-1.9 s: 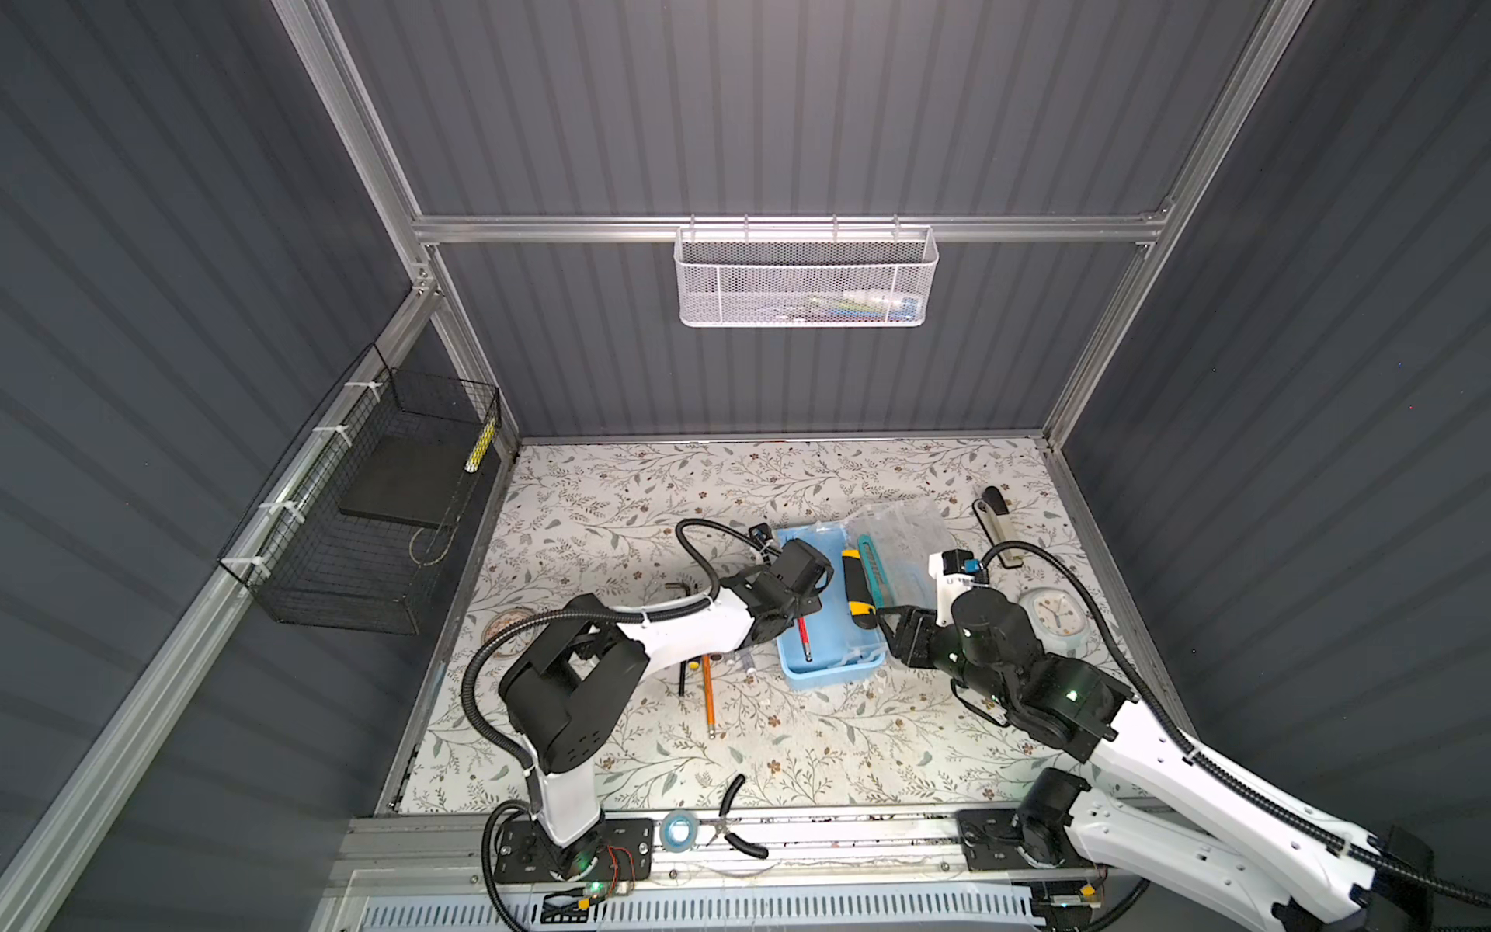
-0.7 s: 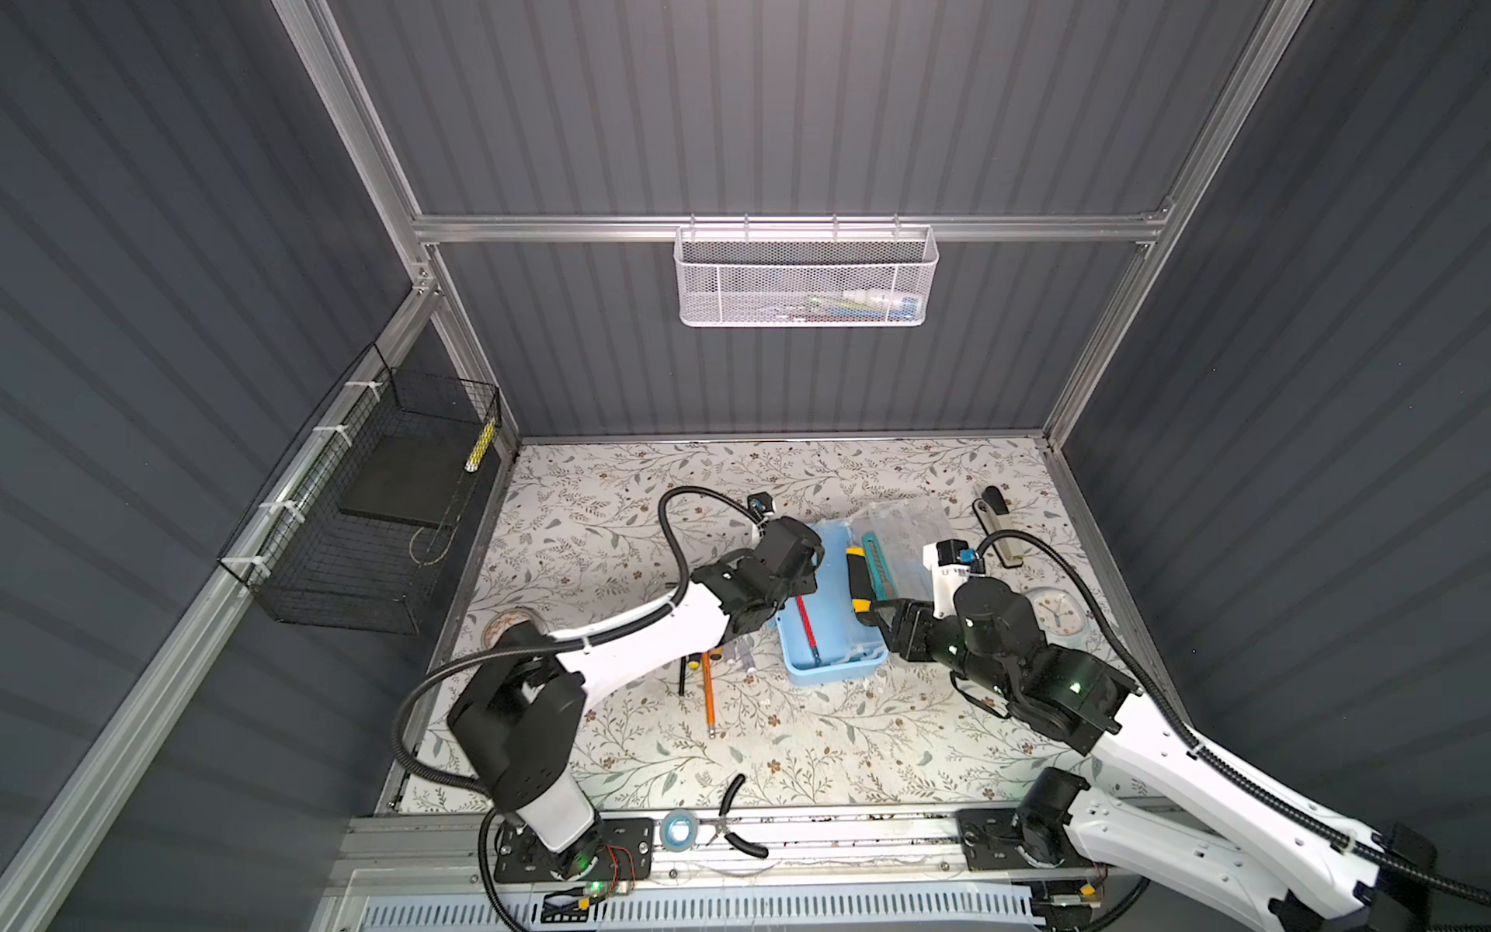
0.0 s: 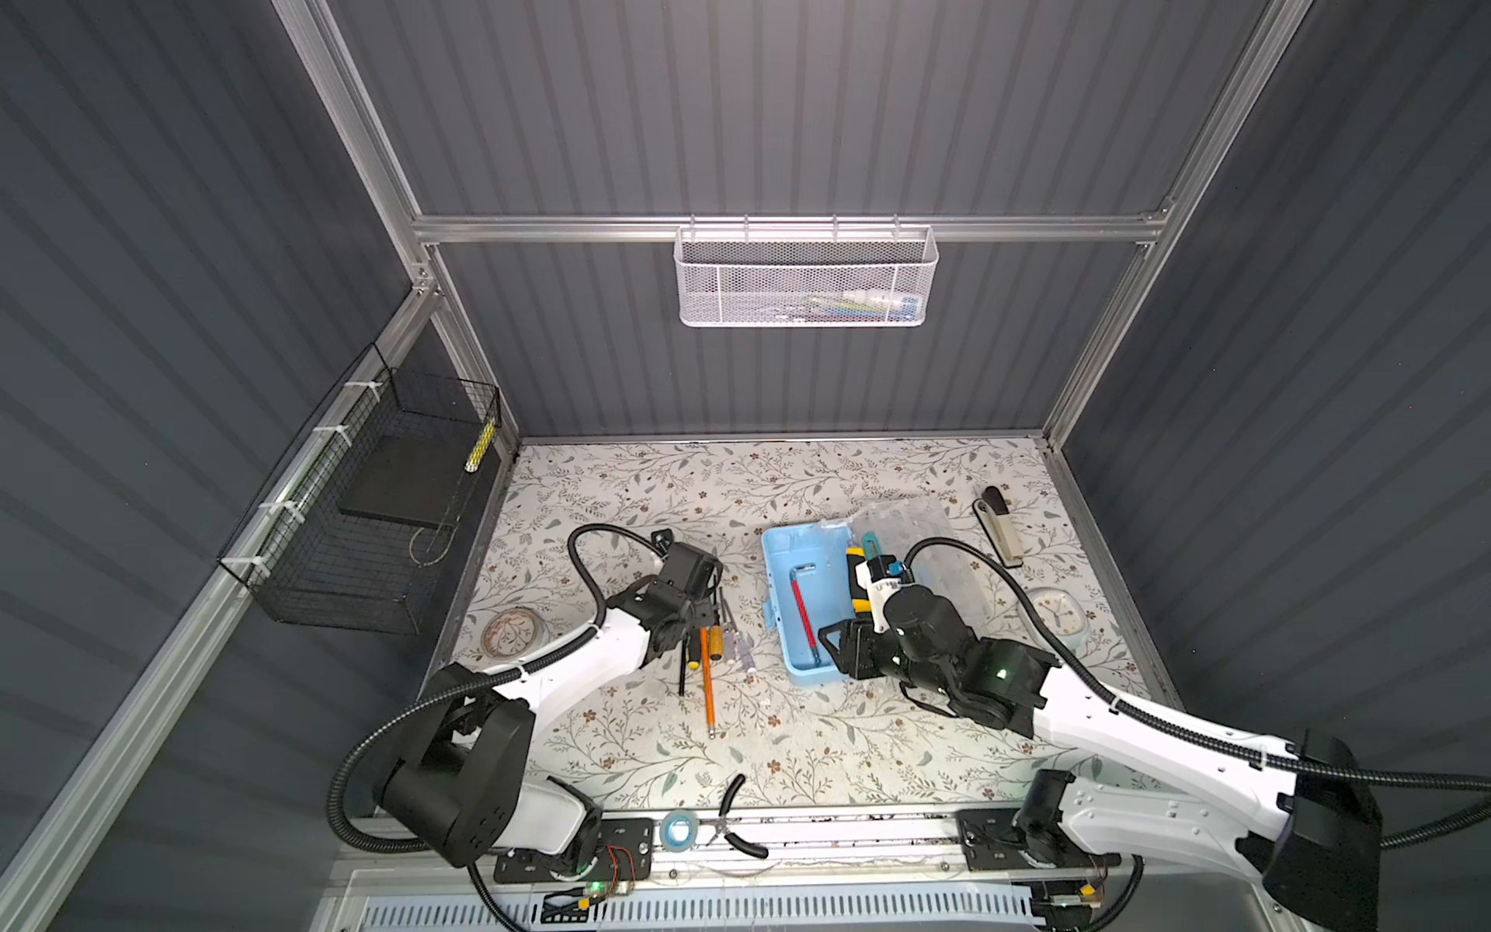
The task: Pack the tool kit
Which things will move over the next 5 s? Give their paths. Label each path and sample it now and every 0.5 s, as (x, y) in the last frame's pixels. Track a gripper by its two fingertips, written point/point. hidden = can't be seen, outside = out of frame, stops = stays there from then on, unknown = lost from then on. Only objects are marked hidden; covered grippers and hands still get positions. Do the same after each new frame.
black hex key: (683, 650) (683, 650) (683, 650) (685, 648) (682, 648) (726, 642) (801, 631) (815, 619) stops
robot's left gripper: (673, 602)/(696, 597) (679, 605)/(693, 602) (678, 610)/(687, 609) (680, 611)/(687, 610) (680, 608)/(684, 607) (678, 569)/(682, 568) (790, 577)/(793, 576) (812, 577)/(815, 576) (812, 580)/(816, 579) (808, 578)/(823, 574) (799, 566)/(821, 564)
robot's right gripper: (819, 630)/(843, 627) (819, 627)/(843, 625) (821, 624)/(845, 622) (821, 624)/(846, 622) (820, 623)/(845, 623) (827, 610)/(850, 610) (861, 589)/(883, 591) (870, 605)/(893, 607) stops

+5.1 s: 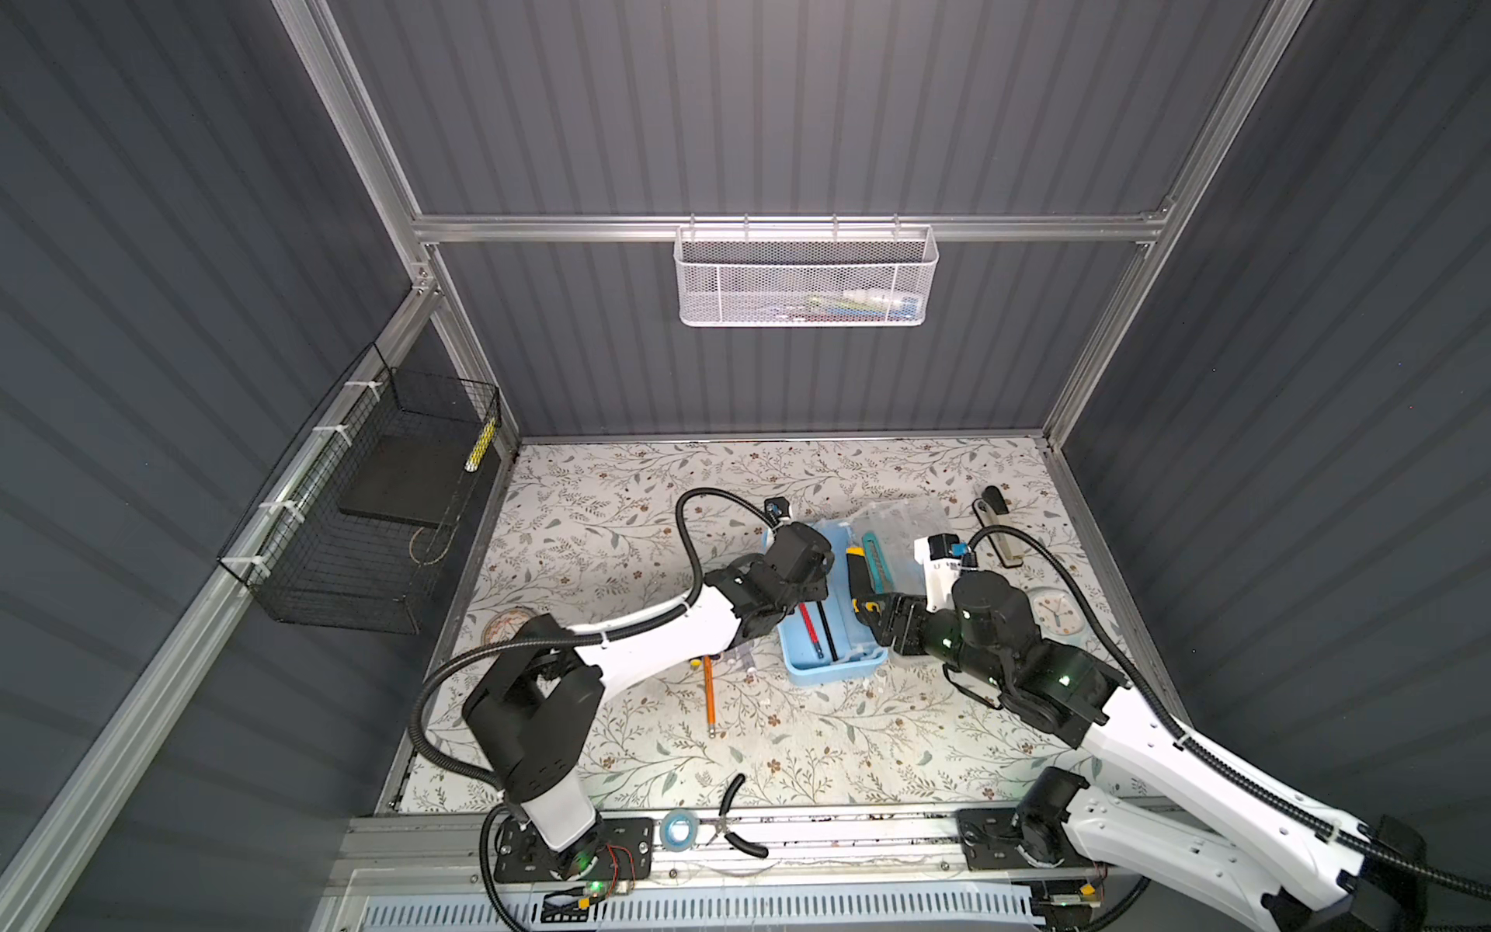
orange hex key: (708, 680) (708, 680) (708, 680) (708, 680) (708, 680) (708, 680) (708, 680) (708, 668) (754, 597) (794, 590) (794, 598)
robot's left gripper: (794, 566)/(818, 563) (714, 610)/(748, 609) (685, 630)/(719, 628) (682, 661)/(710, 658) (702, 669)/(720, 668) (703, 676)/(718, 675) (706, 674)/(712, 673) (702, 659)/(707, 658) (757, 575)/(762, 574) (795, 568)/(799, 567) (803, 581)/(810, 580)
robot's right gripper: (859, 599)/(889, 599) (829, 619)/(860, 613) (820, 628)/(851, 622) (816, 632)/(847, 626) (819, 634)/(851, 629) (823, 636)/(855, 631) (820, 634)/(853, 629) (822, 629)/(854, 625) (845, 603)/(877, 602) (866, 593)/(898, 594) (863, 600)/(896, 601)

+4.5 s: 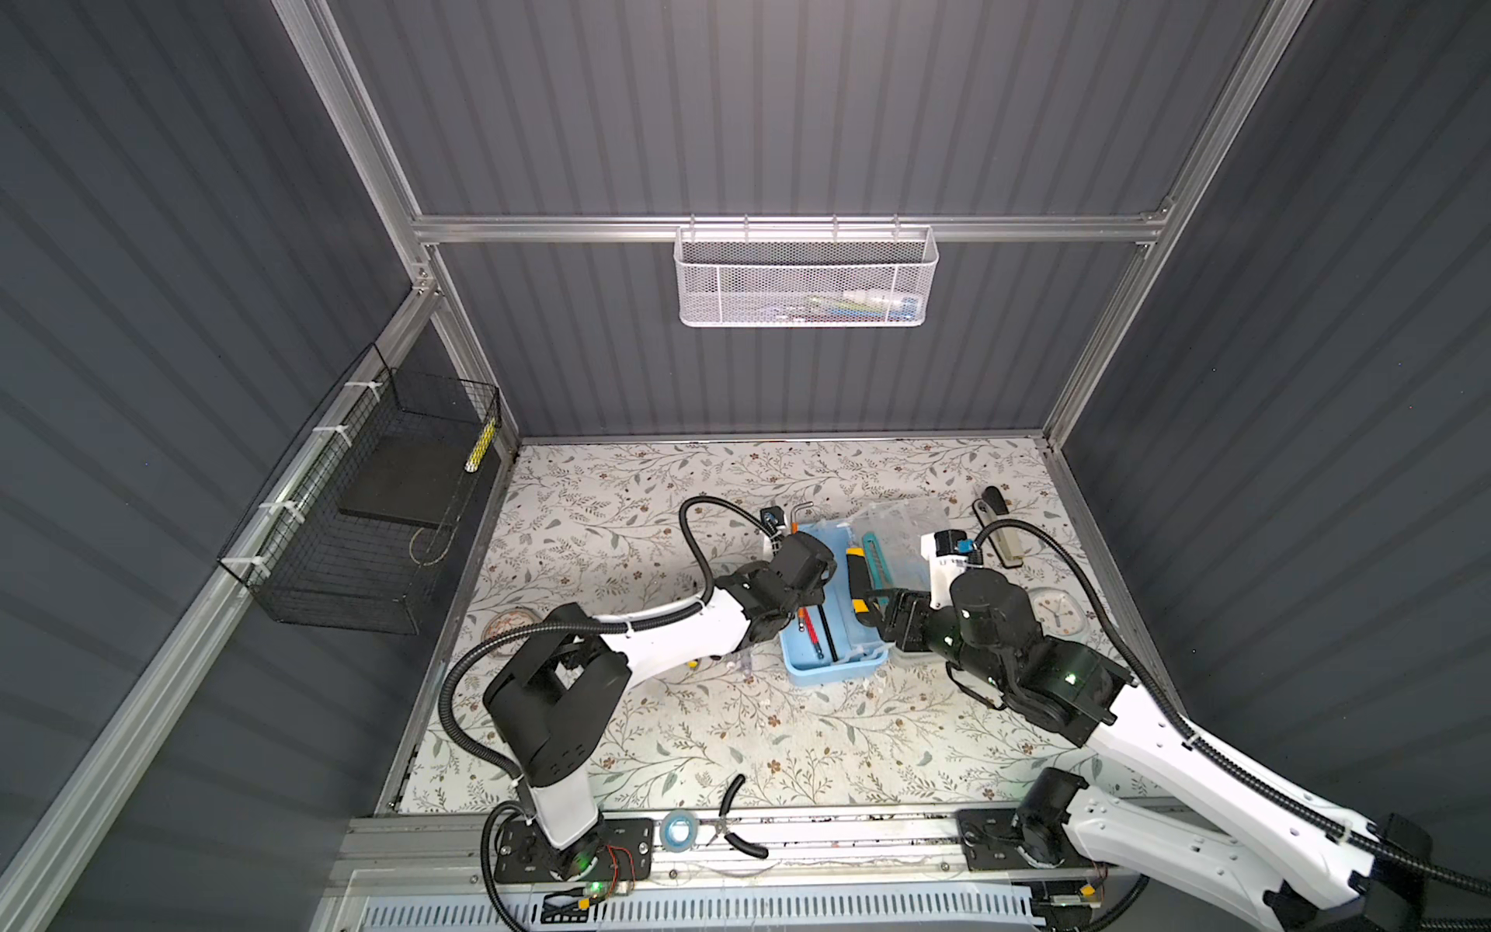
robot's left gripper: (795, 569)/(800, 568) (802, 581)/(812, 579) (799, 574)/(818, 571) (720, 575)/(746, 572) (682, 623)/(706, 620) (659, 633)/(683, 628) stops
robot's right gripper: (867, 593)/(898, 594) (863, 600)/(896, 601) (857, 603)/(889, 603) (796, 596)/(830, 589) (759, 631)/(791, 622) (733, 642)/(747, 638) (736, 654)/(750, 650) (737, 654)/(750, 650) (738, 648)/(748, 645) (730, 654)/(742, 650) (728, 655)/(735, 652)

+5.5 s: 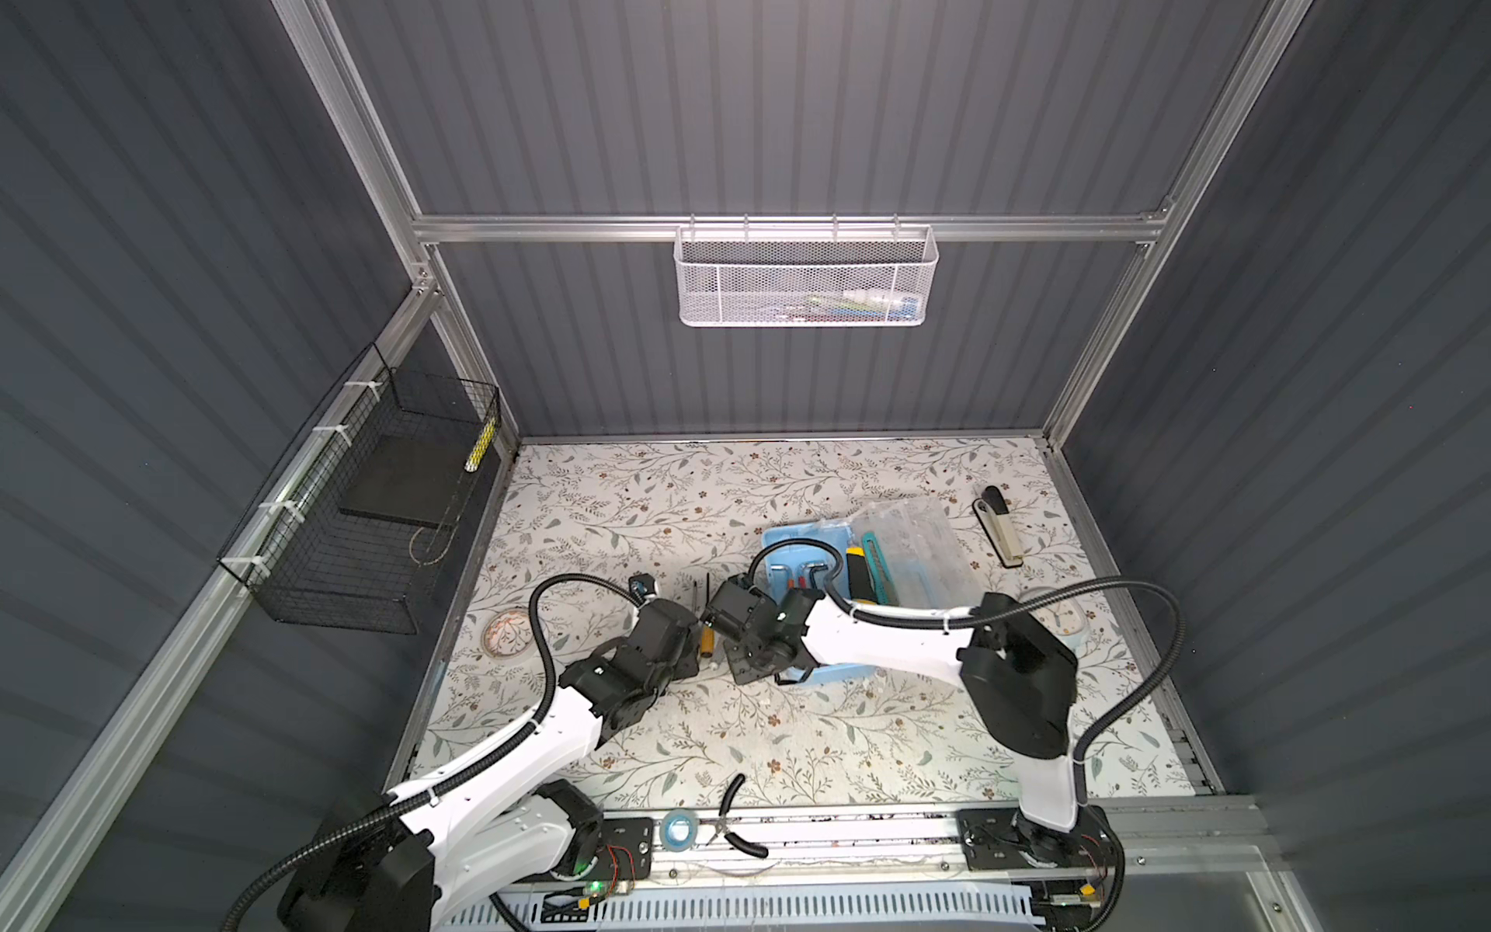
robot's left gripper: (661, 642)/(686, 637) (661, 641)/(685, 636) (663, 643)/(687, 638) (662, 642)/(688, 637) (659, 643)/(686, 638) (658, 640)/(685, 636) (665, 633)/(692, 630) (671, 634)/(692, 633) (677, 625)/(697, 623) stops
robot's right gripper: (745, 656)/(752, 653) (851, 573)/(859, 571) (911, 570)/(919, 568) (910, 582)/(922, 579) (900, 563)/(923, 559) (893, 552)/(916, 548) (859, 587)/(876, 586) (794, 624)/(810, 622) (799, 618)/(816, 616) (808, 617)/(826, 615) (813, 620)/(831, 617)

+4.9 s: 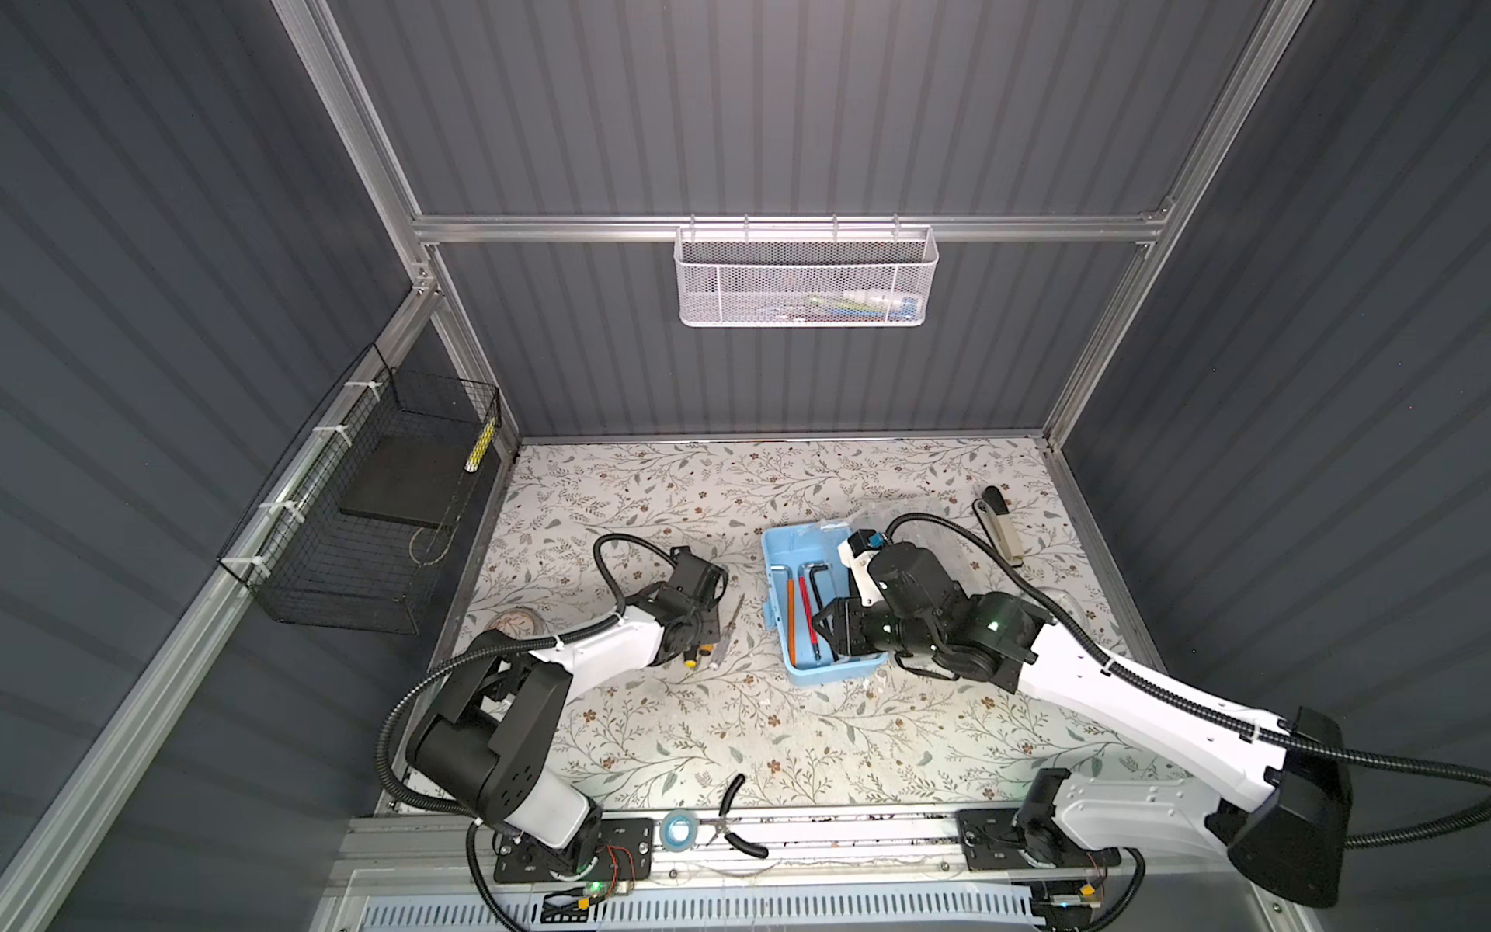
black and yellow screwdriver: (694, 624) (694, 624) (694, 624) (694, 619) (694, 592) (713, 570) (806, 565) (870, 562) (889, 564) (909, 566) (909, 566)
robot's left gripper: (686, 621)/(703, 619) (682, 611)/(702, 609) (681, 625)/(699, 623) (685, 625)/(699, 624) (683, 623)/(691, 622) (713, 576)/(722, 573) (819, 568)/(826, 566) (881, 547)/(888, 544) (905, 560)/(912, 558) (902, 559)/(919, 552) (893, 555)/(922, 549)
robot's right gripper: (812, 619)/(831, 617) (807, 622)/(826, 620) (808, 620)/(826, 618) (811, 624)/(829, 622) (803, 623)/(820, 621) (876, 600)/(891, 602) (961, 602)/(977, 609) (969, 610)/(987, 617) (983, 613)/(1000, 620) (986, 621)/(1004, 628) (967, 622)/(986, 629)

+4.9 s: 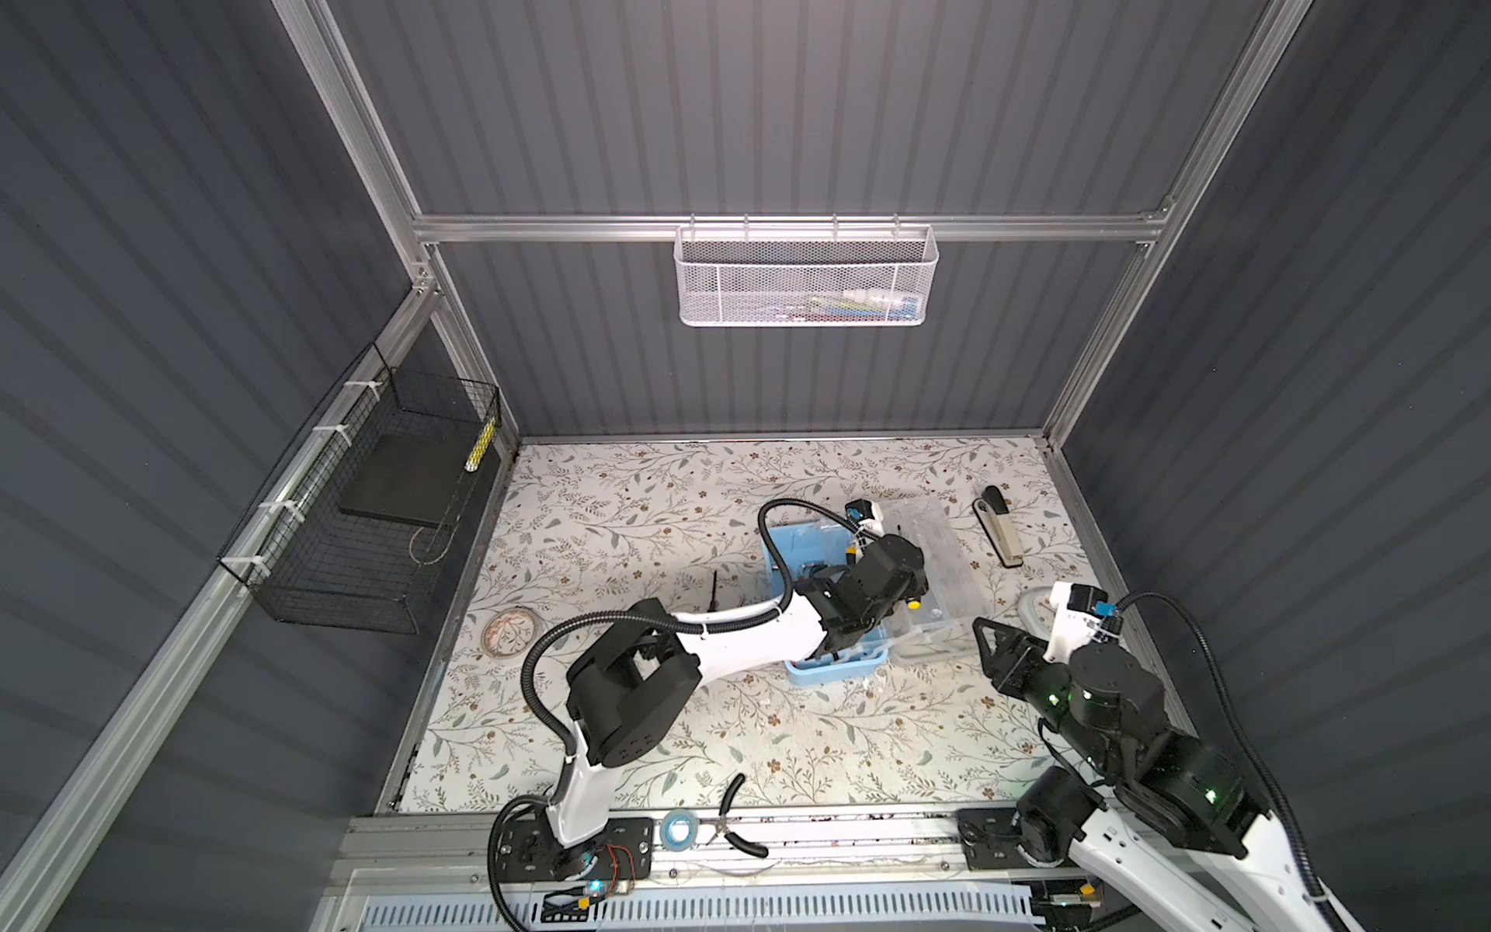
orange-handled screwdriver: (711, 613) (711, 613) (711, 613) hidden hidden hidden hidden hidden hidden (790, 513) hidden
robot's left gripper: (897, 559)/(921, 552) (827, 594)/(863, 597) (716, 638)/(755, 638) (622, 664)/(664, 653) (617, 665)/(653, 647) (621, 664)/(653, 646) stops
robot's right gripper: (977, 622)/(995, 629) (907, 611)/(928, 615) (802, 603)/(825, 599) (714, 615)/(730, 611) (695, 628)/(712, 623) (698, 627)/(714, 623) (696, 628)/(711, 624) (696, 627)/(705, 624) (712, 590)/(721, 587) (854, 553)/(864, 549) (926, 568)/(936, 564)

